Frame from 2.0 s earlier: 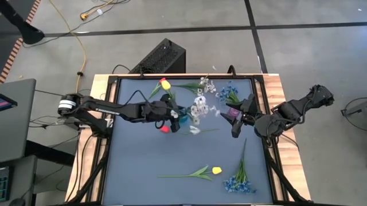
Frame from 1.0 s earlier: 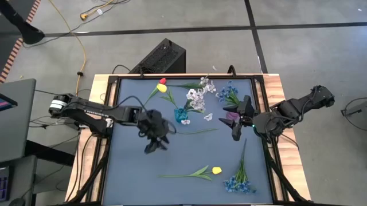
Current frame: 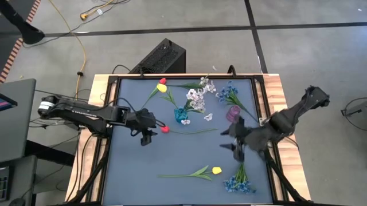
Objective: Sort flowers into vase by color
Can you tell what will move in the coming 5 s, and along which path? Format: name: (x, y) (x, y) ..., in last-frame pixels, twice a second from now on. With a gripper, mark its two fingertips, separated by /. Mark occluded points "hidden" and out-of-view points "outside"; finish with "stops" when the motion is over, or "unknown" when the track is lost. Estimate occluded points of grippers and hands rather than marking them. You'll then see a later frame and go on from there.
white flower bunch: (197, 87) (197, 87) (197, 87) (197, 87) (197, 87) (197, 87) (197, 87) (197, 87) (198, 79) (198, 72) (182, 60)
robot's left gripper: (157, 128)/(157, 134) (158, 139)/(157, 145) (159, 141)/(157, 148) (158, 139)/(157, 145) (157, 105)/(158, 110) (159, 79)/(162, 81) (176, 79)/(177, 83) (174, 85)/(174, 89) (173, 89)/(173, 89) (175, 77)/(175, 77) (163, 51)/(163, 51)
robot's right gripper: (220, 147)/(221, 136) (195, 174)/(195, 162) (186, 179)/(186, 168) (204, 165)/(205, 154) (215, 144)/(218, 133) (228, 133)/(231, 122) (230, 130)/(234, 120) (230, 130)/(234, 121) (230, 130)/(234, 121) (230, 131)/(233, 121) (223, 127)/(226, 116)

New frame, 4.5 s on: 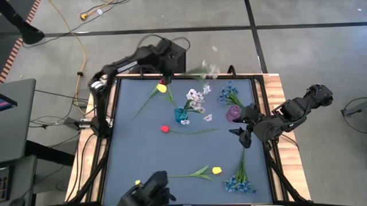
white flower bunch: (198, 72) (182, 60) (165, 48) (153, 40) (161, 46) (169, 52) (165, 56) (162, 61) (160, 64) (162, 62) (158, 51)
robot's left gripper: (175, 77)/(175, 77) (163, 51)/(163, 51) (158, 53)/(158, 53) (164, 87)/(164, 87) (175, 92)/(175, 92) (178, 93)/(178, 93) (179, 96)/(178, 97) (178, 93)/(176, 98) (174, 83)/(173, 88) (173, 82)/(173, 82) (159, 69)/(159, 69)
robot's right gripper: (230, 131)/(233, 121) (223, 127)/(226, 116) (209, 106)/(214, 96) (180, 98)/(185, 87) (172, 105)/(174, 94) (173, 103)/(174, 98) (175, 103)/(175, 102) (175, 107)/(175, 106) (176, 108)/(176, 107) (175, 108)/(176, 103) (186, 115)/(187, 105)

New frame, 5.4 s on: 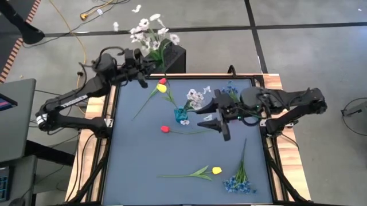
white flower bunch: (155, 42) (170, 44) (170, 51) (165, 55) (159, 59) (161, 64) (168, 70) (170, 75) (172, 80) (175, 85) (173, 93)
robot's left gripper: (162, 60)/(162, 60) (174, 60)/(174, 60) (173, 68)/(173, 68) (172, 75)/(172, 75) (166, 73)/(166, 73) (169, 78)/(169, 78) (174, 85)/(174, 85) (176, 91)/(176, 91) (177, 95)/(177, 95) (179, 98)/(179, 99) (179, 101)/(177, 104)
robot's right gripper: (198, 124)/(197, 113) (199, 128)/(199, 116) (202, 131)/(203, 120) (202, 132)/(203, 121) (202, 132)/(203, 121) (204, 137)/(205, 125) (204, 135)/(204, 124) (203, 135)/(204, 124) stops

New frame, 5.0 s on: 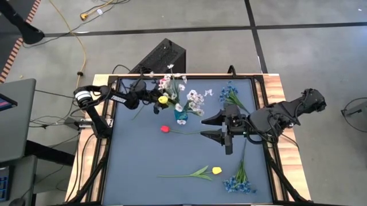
robot's left gripper: (179, 101)/(177, 104) (178, 104)/(175, 106) (178, 102)/(175, 104) (170, 105)/(169, 110) (153, 102)/(153, 108) (148, 100)/(148, 107) (148, 124)/(145, 132) (164, 163)/(162, 171) (188, 176)/(188, 184) (189, 171)/(190, 178) (186, 175)/(186, 177)
robot's right gripper: (201, 133)/(202, 122) (202, 134)/(202, 123) (202, 136)/(202, 125) (202, 137)/(202, 125) (202, 137)/(202, 125) (202, 137)/(202, 124) (203, 138)/(202, 126) (219, 162)/(217, 149) (247, 189)/(243, 176) (254, 193)/(250, 179) (253, 192)/(250, 178)

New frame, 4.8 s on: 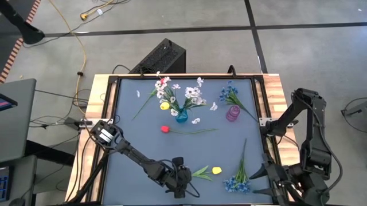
yellow tulip: (197, 173) (196, 168) (196, 147) (195, 123) (201, 120) (203, 115) (204, 109) (204, 103) (204, 104) (205, 101) (205, 96)
robot's left gripper: (188, 174)/(188, 181) (186, 173)/(186, 173) (186, 149)/(186, 149) (181, 127)/(181, 127) (190, 129)/(190, 129) (193, 117)/(193, 117) (194, 115)/(194, 115) (194, 111)/(194, 111) (194, 111)/(194, 112) (176, 98)/(176, 105) (156, 82)/(157, 90)
robot's right gripper: (254, 192)/(250, 179) (254, 192)/(250, 179) (249, 188)/(246, 175) (220, 162)/(221, 149) (201, 133)/(200, 120) (198, 129)/(197, 116) (197, 121)/(197, 108) (196, 112)/(197, 104) (196, 107)/(196, 106) (199, 105)/(199, 104) (197, 98)/(197, 97)

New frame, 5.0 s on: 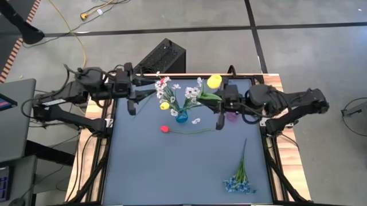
yellow tulip: (205, 96) (194, 95) (189, 90) (195, 67) (188, 61) (184, 73) (183, 82) (182, 89) (183, 88) (184, 97) (187, 97)
robot's left gripper: (156, 82)/(157, 90) (156, 82)/(157, 89) (156, 82)/(157, 88) (156, 82)/(157, 88) (157, 84)/(157, 91) (152, 91)/(152, 97) (154, 100)/(155, 105) (155, 100)/(155, 105) (155, 100)/(155, 106) (155, 101)/(155, 107) (155, 106)/(154, 112)
robot's right gripper: (197, 98)/(197, 97) (188, 94)/(189, 93) (183, 97)/(183, 96) (194, 70)/(194, 69) (184, 71)/(184, 71) (183, 80)/(183, 80) (182, 86)/(182, 86) (181, 93)/(182, 92) (181, 93)/(182, 92) (184, 97)/(186, 92) (193, 91)/(196, 85)

